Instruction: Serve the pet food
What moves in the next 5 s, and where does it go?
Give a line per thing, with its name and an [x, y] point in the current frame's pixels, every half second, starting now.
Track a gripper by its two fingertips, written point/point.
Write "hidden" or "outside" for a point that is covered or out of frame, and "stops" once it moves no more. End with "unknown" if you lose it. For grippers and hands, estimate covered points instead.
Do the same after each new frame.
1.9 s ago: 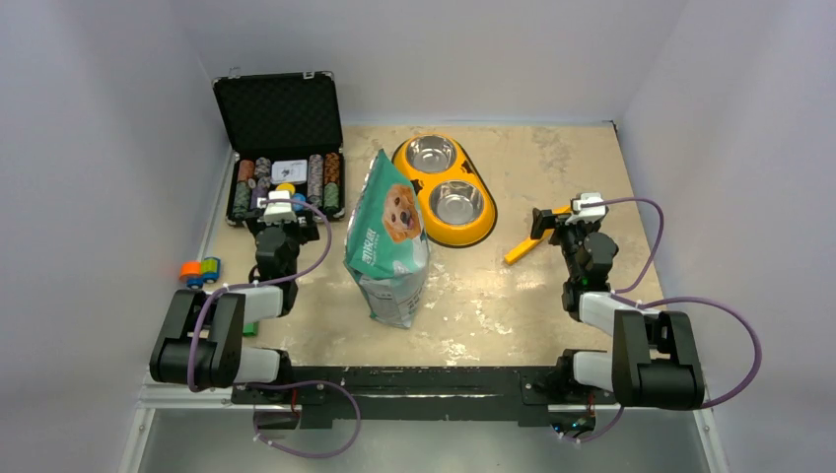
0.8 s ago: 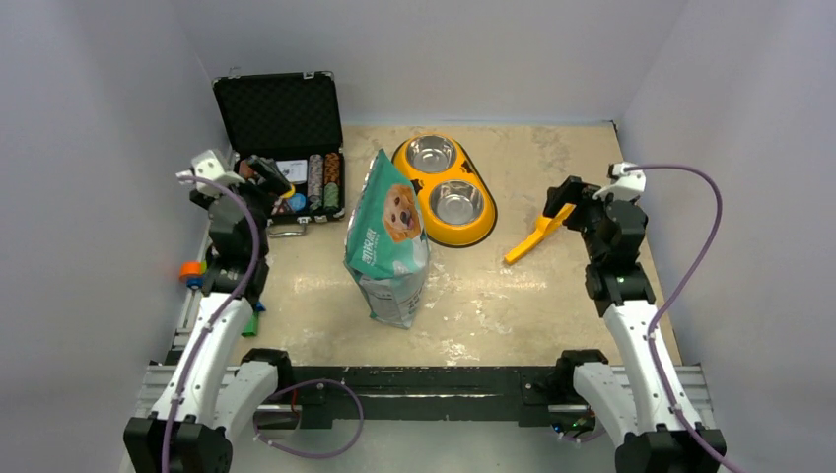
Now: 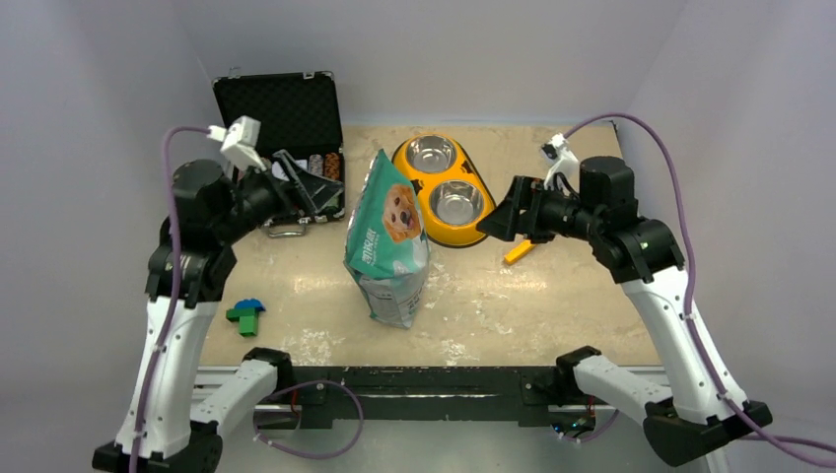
robot's left gripper: [320, 190]/[341, 185] [349, 194]/[365, 190] [361, 194]/[366, 193] [378, 195]/[378, 195] [382, 195]/[382, 195] [387, 197]/[387, 197] [387, 203]/[388, 202] [381, 213]/[385, 211] [394, 215]/[395, 215] stops
robot's right gripper: [478, 226]/[504, 226] [428, 232]/[454, 227] [416, 228]/[440, 223] [404, 198]/[431, 202] [392, 184]/[413, 194] [386, 186]/[401, 194] [389, 194]/[389, 194] [391, 196]/[391, 196] [393, 196]/[393, 196] [398, 201]/[408, 202] [408, 207]/[408, 207]

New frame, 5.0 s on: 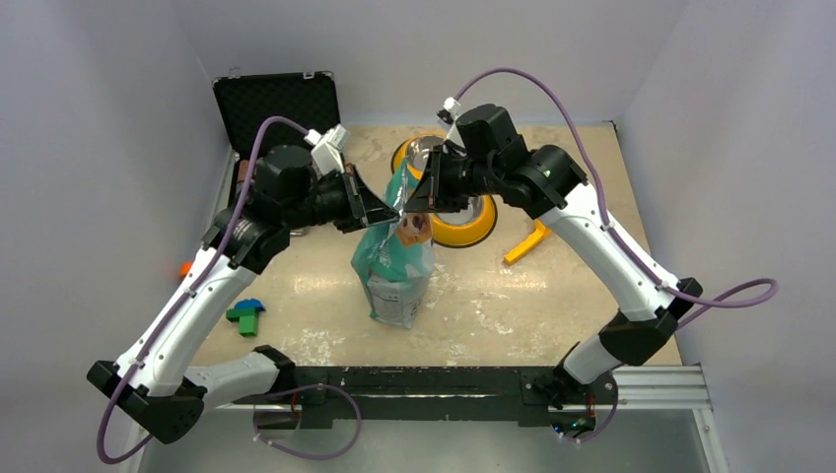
green pet food bag: [396, 246] [388, 243] [388, 243] [388, 243] [388, 244] [389, 244] [389, 243] [389, 244] [389, 244] [385, 245] [348, 250]
robot's left gripper: [396, 213]/[396, 213] [364, 202]/[364, 202] [368, 203]/[368, 203] [370, 205]/[370, 205] [366, 203]/[366, 203] [341, 195]/[341, 195] [356, 200]/[373, 197] [375, 201]/[375, 201] [367, 201]/[367, 201] [367, 203]/[375, 202] [293, 199]/[293, 199]
robot's right gripper: [409, 207]/[409, 207] [414, 212]/[418, 212] [371, 189]/[387, 191] [376, 197]/[383, 197] [378, 198]/[378, 198] [397, 207]/[397, 207] [390, 201]/[390, 201] [385, 200]/[389, 199] [387, 209]/[387, 209] [386, 206]/[386, 206] [343, 203]/[343, 203]

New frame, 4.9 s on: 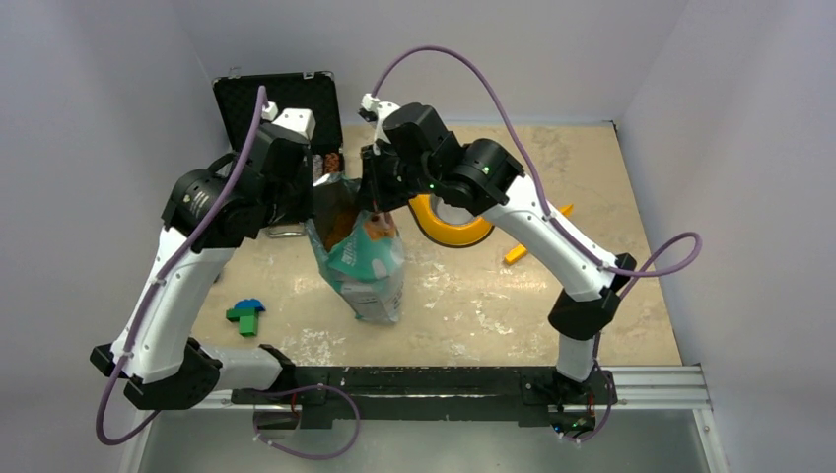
green pet food bag: [357, 247] [285, 277] [309, 274] [307, 276] [323, 274] [334, 278] [341, 282] [340, 284] [331, 279] [318, 280] [310, 282]
yellow plastic scoop: [539, 231] [539, 231] [539, 231] [539, 231] [539, 231] [539, 231] [539, 231] [539, 226] [502, 256] [468, 283] [441, 300]
robot's left gripper: [305, 199]/[305, 199] [290, 221]/[290, 221] [323, 226]/[329, 226] [318, 225]/[318, 225] [330, 221]/[330, 221] [357, 227]/[357, 227] [374, 235]/[374, 235] [371, 236]/[371, 236] [357, 229]/[357, 229] [301, 225]/[301, 225] [305, 226]/[305, 226]
robot's right gripper: [357, 203]/[357, 203] [344, 246]/[344, 246] [364, 244]/[364, 244] [363, 241]/[363, 241] [383, 233]/[396, 228] [475, 217]/[510, 222] [512, 239]/[537, 261] [520, 234]/[532, 242] [508, 253]/[517, 253] [450, 315]/[477, 293] [438, 311]/[465, 297]

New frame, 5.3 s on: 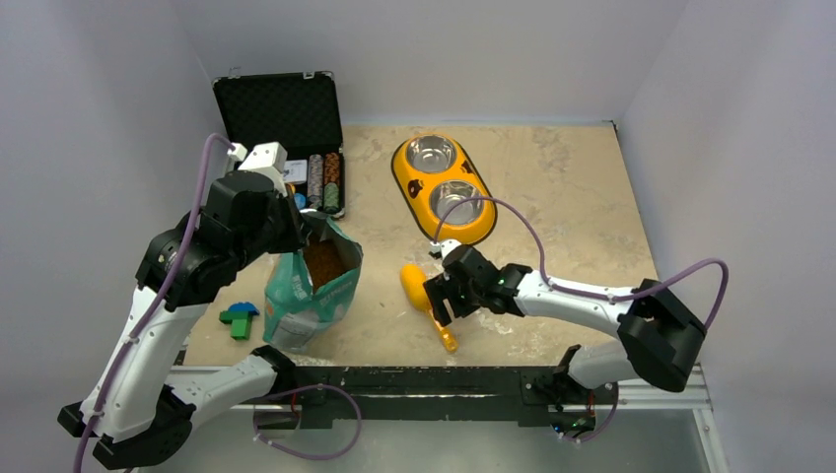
yellow plastic scoop: [426, 303] [417, 310] [425, 307] [423, 309] [413, 308] [406, 306] [429, 306] [434, 304] [433, 304] [427, 301] [419, 295]
robot's left gripper: [310, 226]/[310, 226] [310, 226]/[310, 226] [306, 230]/[306, 230] [299, 239]/[299, 239] [293, 240]/[293, 240] [287, 222]/[287, 222] [289, 226]/[289, 226] [292, 226]/[292, 226] [293, 229]/[293, 229] [294, 229]/[294, 229] [305, 230]/[305, 230]
robot's right gripper: [436, 317]/[461, 302] [421, 325]/[446, 305] [399, 331]/[431, 316] [437, 340]/[469, 330] [385, 322]/[418, 315] [427, 336]/[457, 327] [428, 331]/[458, 318] [407, 312]/[431, 309] [412, 322]/[429, 323] [423, 325]/[423, 325] [421, 322]/[421, 322]

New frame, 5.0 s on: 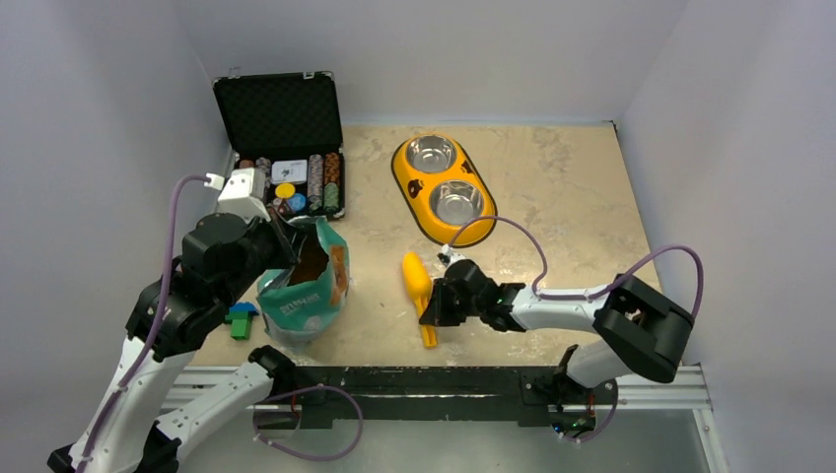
yellow plastic scoop: [419, 295] [406, 284] [409, 285] [414, 283] [413, 282] [405, 283] [395, 279] [402, 282] [400, 285] stops
robot's left gripper: [305, 229]/[305, 229] [306, 236]/[306, 236] [312, 236]/[312, 236] [313, 236]/[313, 236] [316, 237]/[316, 237] [316, 239]/[316, 239] [312, 243]/[312, 243] stops
robot's right gripper: [421, 322]/[421, 322] [408, 311]/[409, 311] [414, 310]/[416, 310] [418, 304]/[421, 305] [420, 299]/[428, 299] [390, 305]/[409, 296] [384, 293]/[395, 293] [398, 300]/[408, 301] [401, 304]/[408, 303] [391, 303]/[402, 300] [377, 299]/[398, 296]

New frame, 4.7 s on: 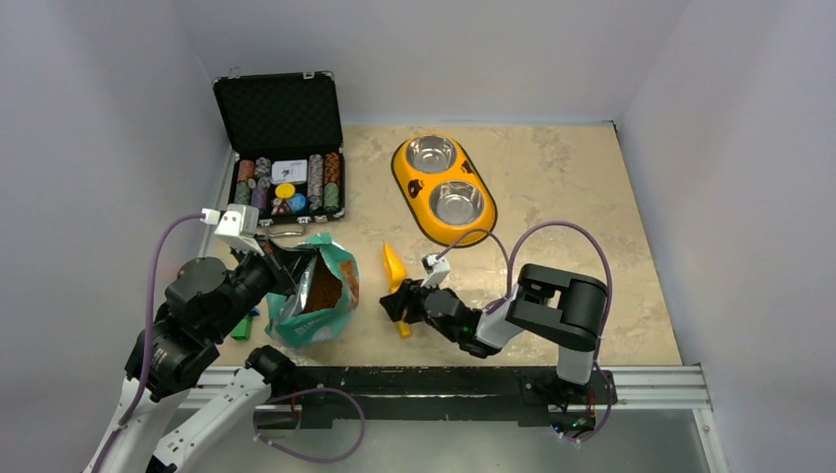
green pet food bag: [313, 293] [313, 293] [312, 285] [315, 277] [329, 274] [354, 285] [368, 289] [374, 290] [362, 296] [349, 299] [344, 298]
yellow plastic scoop: [396, 286] [393, 287] [429, 292] [452, 285] [452, 251] [436, 257] [433, 255] [436, 256] [410, 265] [413, 265] [427, 263]
robot's left gripper: [313, 249]/[313, 249] [313, 250]/[313, 250] [306, 237]/[306, 237] [318, 205]/[318, 205] [355, 217]/[355, 217] [374, 223]/[374, 223] [401, 238]/[401, 238] [404, 229]/[404, 229] [418, 238]/[418, 238] [402, 248]/[402, 248] [383, 243]/[383, 243]
robot's right gripper: [385, 301]/[401, 297] [385, 299]/[400, 300] [417, 304]/[425, 304] [452, 297]/[459, 296] [456, 260]/[462, 257] [442, 284]/[449, 281] [444, 281]/[452, 280] [436, 260]/[444, 258] [422, 273]/[429, 271] [402, 279]/[406, 278] [434, 276]/[435, 276]

